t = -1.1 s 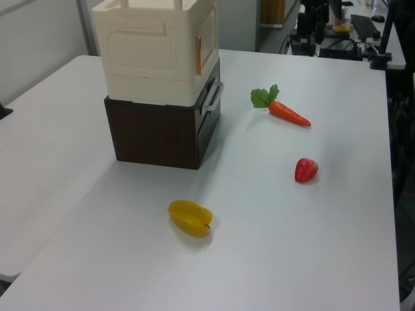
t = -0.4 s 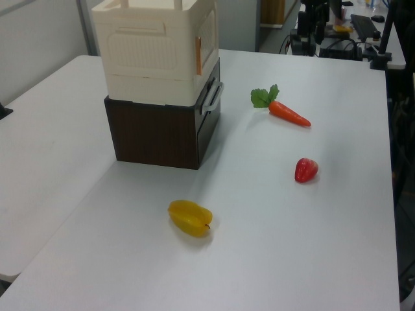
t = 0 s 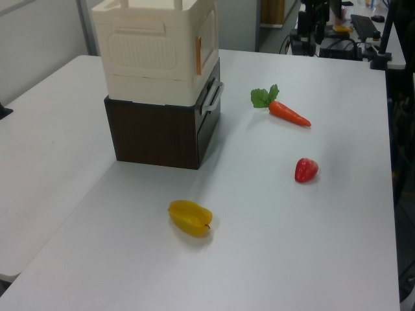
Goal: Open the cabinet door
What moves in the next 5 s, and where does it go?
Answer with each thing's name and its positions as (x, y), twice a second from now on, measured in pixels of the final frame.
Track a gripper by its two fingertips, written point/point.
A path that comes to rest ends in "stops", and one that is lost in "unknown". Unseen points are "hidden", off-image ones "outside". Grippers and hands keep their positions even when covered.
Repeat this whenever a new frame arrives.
gripper: (319, 41)/(306, 50) (319, 40)/(307, 49) (319, 39)/(307, 48) (317, 39)/(305, 47) (316, 39)/(305, 48) (312, 41)/(301, 49) (290, 44)/(280, 53) (241, 42)/(231, 52) (219, 46)/(210, 56) (204, 56)/(198, 63) (199, 60)/(197, 62)

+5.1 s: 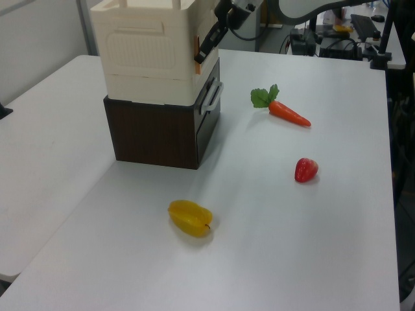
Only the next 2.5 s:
cream cabinet door with orange handle: (205, 41) (209, 41) (220, 40) (235, 35) (242, 32) (247, 31)
gripper: (199, 60)/(197, 62) (204, 62)/(202, 64) (229, 60)/(228, 61) (271, 50)/(264, 58) (302, 35)/(292, 45) (320, 36)/(311, 48)

